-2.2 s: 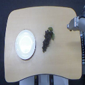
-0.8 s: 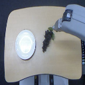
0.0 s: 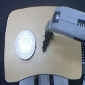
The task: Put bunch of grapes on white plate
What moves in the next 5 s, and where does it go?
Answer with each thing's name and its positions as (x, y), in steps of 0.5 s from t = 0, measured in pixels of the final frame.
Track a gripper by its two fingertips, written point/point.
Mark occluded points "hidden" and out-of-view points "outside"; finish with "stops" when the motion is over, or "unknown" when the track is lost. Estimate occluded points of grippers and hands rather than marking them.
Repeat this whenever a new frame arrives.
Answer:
bunch of dark grapes: (48, 39) (48, 39) (48, 39) (48, 39) (48, 39) (48, 39) (48, 39) (49, 39) (49, 38) (48, 35) (45, 30)
robot gripper: (48, 32)/(59, 34) (44, 34)/(55, 36) (44, 36)/(54, 37) (44, 37)/(54, 38) (44, 37)/(53, 39) (45, 37)/(52, 38) (46, 37)/(51, 38) (47, 37)/(50, 37) (48, 36)/(51, 36) (47, 33)/(50, 33) (43, 29)/(46, 29)

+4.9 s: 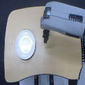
bunch of dark grapes: (47, 30) (38, 33) (28, 36) (25, 39) (26, 43) (27, 45) (27, 46) (26, 46) stops
robot gripper: (45, 28)/(48, 29) (36, 31)/(39, 31) (27, 34)/(30, 34) (23, 37)/(26, 38) (24, 41)/(27, 41) (26, 43)/(29, 43) (26, 44)/(29, 44) (24, 44)/(28, 44) (22, 44)/(30, 44) (19, 40)/(30, 40) (20, 34)/(32, 35)

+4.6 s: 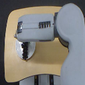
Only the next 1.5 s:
robot gripper: (18, 39)/(29, 40) (20, 33)/(32, 33) (27, 28)/(39, 29) (41, 27)/(53, 28)

